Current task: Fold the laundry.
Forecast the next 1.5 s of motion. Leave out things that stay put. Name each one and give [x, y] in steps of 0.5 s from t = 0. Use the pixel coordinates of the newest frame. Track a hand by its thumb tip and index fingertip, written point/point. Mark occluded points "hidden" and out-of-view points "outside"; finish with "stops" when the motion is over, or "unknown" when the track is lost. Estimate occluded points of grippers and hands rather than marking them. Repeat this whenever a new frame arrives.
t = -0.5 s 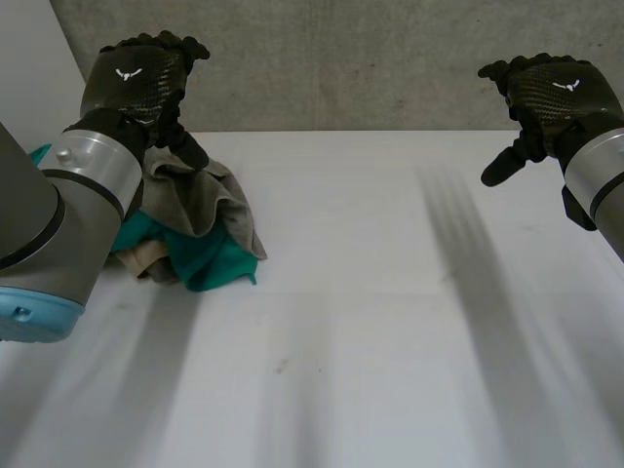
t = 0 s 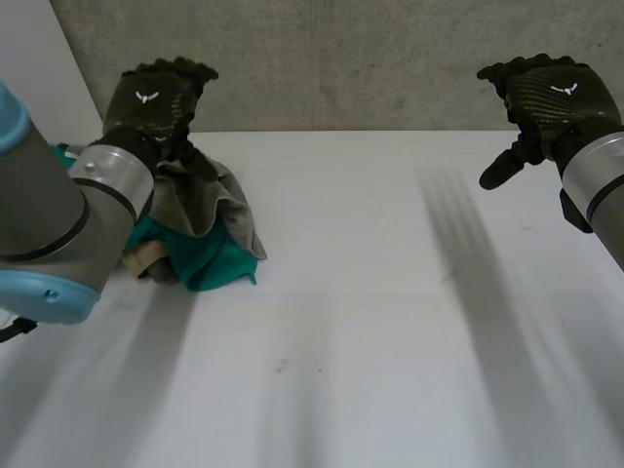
grey-brown towel: [175, 193] [177, 191] [261, 189] [330, 273]
left robot hand: [213, 176]/[215, 75] [183, 196]/[189, 153] [281, 147]/[301, 98] [315, 246]/[337, 161]
right robot hand: [485, 184]/[479, 75] [480, 217]/[470, 116] [494, 211]/[480, 110] [498, 235]/[471, 142]

